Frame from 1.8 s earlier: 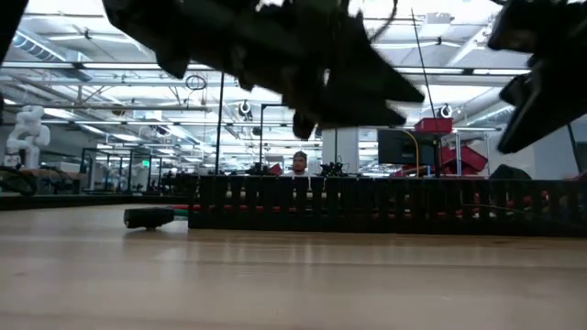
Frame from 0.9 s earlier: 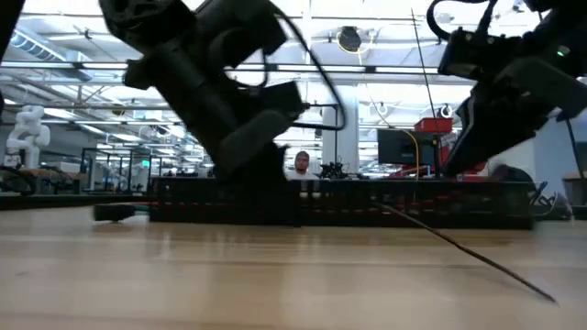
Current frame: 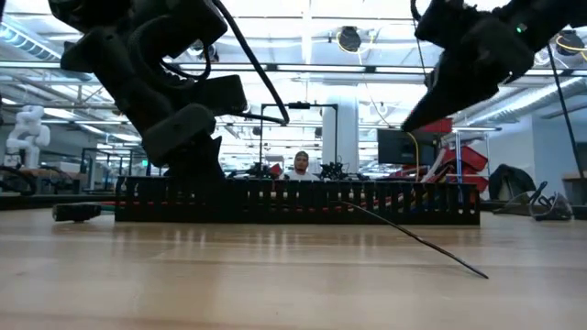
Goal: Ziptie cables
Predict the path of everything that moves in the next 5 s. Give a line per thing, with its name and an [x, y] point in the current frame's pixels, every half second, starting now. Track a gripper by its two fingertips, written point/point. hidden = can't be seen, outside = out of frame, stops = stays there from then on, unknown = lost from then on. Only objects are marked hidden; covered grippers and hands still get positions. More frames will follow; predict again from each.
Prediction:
black slotted cable duct: [297, 201] [299, 201] [321, 202] [321, 202] [329, 202] [337, 202] [332, 202] [332, 202] [332, 202] [314, 201] [225, 199]
multicoloured cable bundle with black plug: [261, 202] [263, 202] [285, 203] [285, 203] [294, 203] [304, 204] [293, 204] [293, 204] [293, 204] [273, 204] [185, 203]
black zip tie: [415, 236] [416, 237] [468, 238] [468, 238] [477, 238] [486, 237] [473, 240] [474, 240] [474, 240] [456, 240] [271, 235]
black zip tie: [152, 136] [154, 136] [177, 136] [177, 136] [183, 136] [190, 136] [178, 136] [178, 136] [178, 136] [165, 136] [97, 130]
robot's left gripper: [231, 209]/[234, 213] [226, 211]/[227, 216] [216, 216]/[216, 222] [216, 216]/[216, 221] [217, 214]/[218, 220] [216, 214]/[217, 220] [213, 185]/[215, 190] [261, 76]/[266, 66] [232, 41]/[237, 29] [164, 51]/[169, 38] [144, 61]/[149, 50]
robot's right gripper: [405, 130]/[404, 130] [438, 187]/[436, 186] [444, 148]/[443, 148] [446, 174]/[445, 174] [457, 179]/[456, 177] [465, 207]/[463, 206] [419, 144]/[417, 143] [447, 169]/[446, 168] [432, 172]/[424, 168] [387, 199]/[387, 199] [299, 176]/[298, 175]

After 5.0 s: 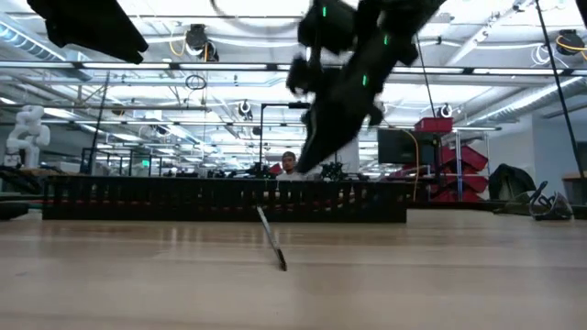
long black duct cover: hidden hidden hidden hidden [332, 162] [332, 173] [332, 192] [346, 183] [369, 156] [392, 129] [431, 153]
robot's left gripper: [144, 61]/[149, 50] [166, 101]/[170, 99] [224, 136]/[230, 135] [229, 141]/[238, 143] [235, 144]/[241, 145] [264, 145]/[267, 147] [274, 181]/[275, 185] [272, 188]/[272, 188] [280, 172]/[280, 172] [319, 92]/[319, 92] [340, 56]/[340, 56]
robot's right gripper: [299, 176]/[298, 175] [310, 150]/[310, 148] [334, 199]/[333, 197] [344, 217]/[344, 217] [346, 161]/[346, 161] [364, 122]/[364, 122] [363, 116]/[363, 116] [364, 100]/[364, 99] [373, 76]/[373, 75] [393, 88]/[385, 96] [396, 63]/[376, 96]

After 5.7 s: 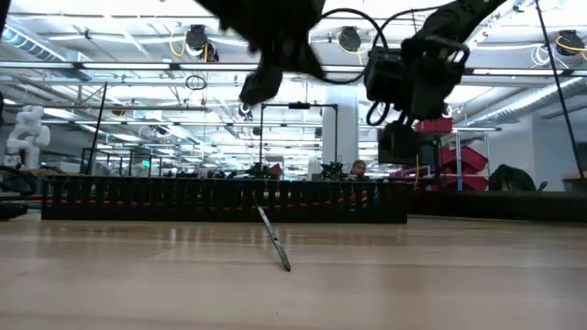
long black duct cover: [491, 204] [486, 216] [486, 216] [448, 192] [401, 162] [399, 160] [406, 162] [426, 153] [442, 148] [438, 150] [430, 151]
clear safety glasses: [535, 204] [535, 204] [535, 204] [532, 204] [528, 204] [528, 204] [526, 205] stops
robot's left gripper: [328, 72]/[328, 72] [316, 137]/[316, 137] [308, 148]/[309, 148] [305, 148]/[306, 148] [311, 141]/[313, 141] [309, 160]/[309, 159] [312, 155]/[312, 156] [331, 114]/[331, 115] [338, 104]/[337, 106] [338, 106]/[338, 108] [319, 87]/[318, 97]
robot's right gripper: [413, 111]/[394, 148] [403, 187]/[404, 189] [431, 219]/[433, 218] [417, 189]/[417, 189] [400, 149]/[400, 149] [392, 136]/[392, 136] [387, 111]/[386, 111] [394, 90]/[389, 99] [374, 85]/[363, 109] [362, 125]/[357, 139] [365, 131]/[361, 140]

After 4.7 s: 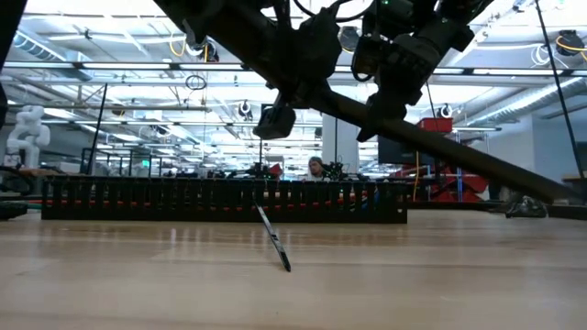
black slotted cable duct: [225, 199] [225, 199] [225, 199] [223, 199] [215, 199] [207, 199] [194, 199] stops
multicoloured cable bundle with black plug: [185, 203] [185, 203] [185, 203] [184, 202] [178, 201] [172, 201] [160, 200] stops
black zip tie: [273, 235] [273, 235] [273, 235] [271, 234] [262, 234] [252, 233] [230, 232] [221, 233] [223, 233] [227, 233] [234, 233]
black zip tie: [96, 133] [96, 133] [96, 133] [95, 133] [88, 133] [82, 132] [70, 131] stops
long black duct cover: [436, 147] [429, 148] [440, 133] [477, 132] [475, 142] [473, 152] [471, 165] [456, 177] [453, 193] [454, 191] [454, 189]
clear safety glasses: [523, 205] [519, 205] [506, 204] stops
robot's left gripper: [338, 106]/[337, 107] [274, 55]/[276, 70] [290, 116]/[296, 119] [334, 180]/[340, 181] [345, 164]/[357, 166] [336, 209]/[351, 219] [296, 239]/[298, 251] [294, 240]/[296, 252] [296, 239]/[299, 251] [299, 238]/[303, 250] [300, 238]/[303, 250]
robot's right gripper: [363, 126]/[359, 137] [369, 143]/[366, 146] [390, 134]/[381, 133] [442, 146]/[430, 144] [458, 164]/[445, 162] [467, 164]/[449, 162] [448, 181]/[432, 179] [431, 193]/[416, 190] [428, 212]/[413, 207] [422, 204]/[406, 200] [412, 169]/[386, 169]

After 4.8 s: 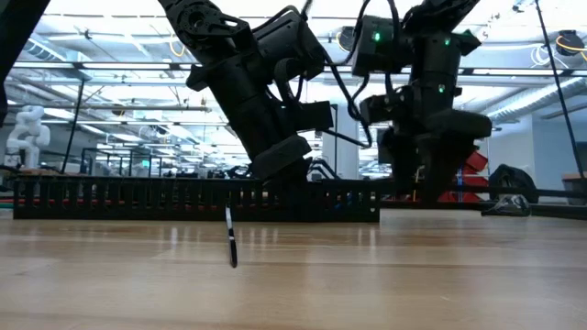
black slotted cable duct: [196, 199] [199, 199] [202, 200] [207, 200] [226, 200] [245, 200] [258, 200] [259, 200] [261, 200] [265, 200] [270, 200]
multicoloured cable bundle with black plug: [163, 200] [166, 200] [168, 200] [175, 200] [197, 199] [220, 198] [233, 198] [232, 198] [231, 199] [234, 199] [238, 199]
black zip tie: [230, 233] [239, 233] [248, 233] [249, 232] [219, 226] [189, 220] [168, 216] [158, 215] [149, 215] stops
black zip tie: [72, 131] [74, 132] [76, 133] [85, 135] [121, 142] [157, 150] [176, 154] [170, 153] [164, 152] [164, 150] [164, 147]
robot's left gripper: [300, 238]/[303, 250] [300, 238]/[303, 250] [302, 237]/[306, 249] [313, 230]/[320, 240] [320, 210]/[330, 218] [263, 175]/[261, 185] [270, 183]/[258, 193] [255, 221]/[243, 226] [260, 224]/[254, 230] [270, 223]/[266, 228] [268, 224]/[264, 229]
robot's right gripper: [426, 203]/[399, 197] [400, 133]/[388, 137] [379, 155]/[379, 155] [364, 179]/[364, 179] [348, 187]/[348, 187] [354, 190]/[354, 190] [361, 194]/[361, 194] [368, 196]/[368, 196] [354, 188]/[354, 188] [364, 157]/[364, 157] [373, 190]/[373, 190]

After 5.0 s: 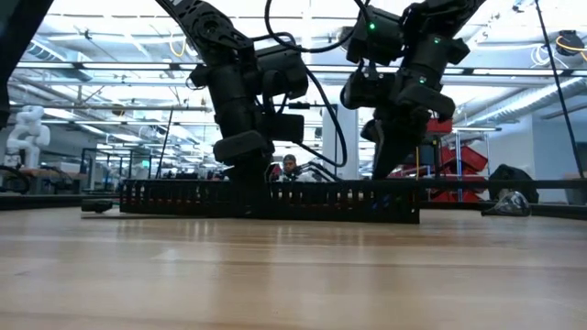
black slotted cable duct: [270, 200] [271, 199] [260, 199] [252, 199] [250, 199] [249, 200] [247, 199] [245, 199] [242, 199] [247, 199] [248, 199]
multicoloured cable bundle with black plug: [238, 199] [238, 199] [227, 199] [220, 199] [219, 199] [219, 199] [216, 199] [212, 199] [209, 199] [213, 199] [215, 199]
black zip tie: [147, 216] [148, 217] [146, 218] [146, 218] [154, 218] [171, 219] [189, 221] [205, 224] [214, 224] [233, 224] [231, 224]
black zip tie: [164, 147] [165, 147] [151, 144] [143, 145] [145, 147] [151, 147] [145, 145] [136, 143] [134, 141] [137, 142] [138, 143]
robot's left gripper: [268, 224]/[264, 229] [269, 224]/[266, 228] [256, 231]/[254, 236] [252, 231]/[250, 236] [255, 225]/[252, 232] [294, 204]/[292, 211] [293, 227]/[293, 233] [295, 229]/[295, 235] [292, 231]/[292, 236] [298, 227]/[299, 232] [300, 226]/[301, 231]
robot's right gripper: [375, 188]/[375, 188] [336, 172]/[336, 172] [376, 172]/[376, 172] [327, 180]/[327, 180] [364, 158]/[364, 158] [363, 179]/[363, 179] [336, 175]/[336, 175] [356, 169]/[356, 169] [316, 184]/[316, 184] [346, 149]/[346, 149] [343, 184]/[343, 184]

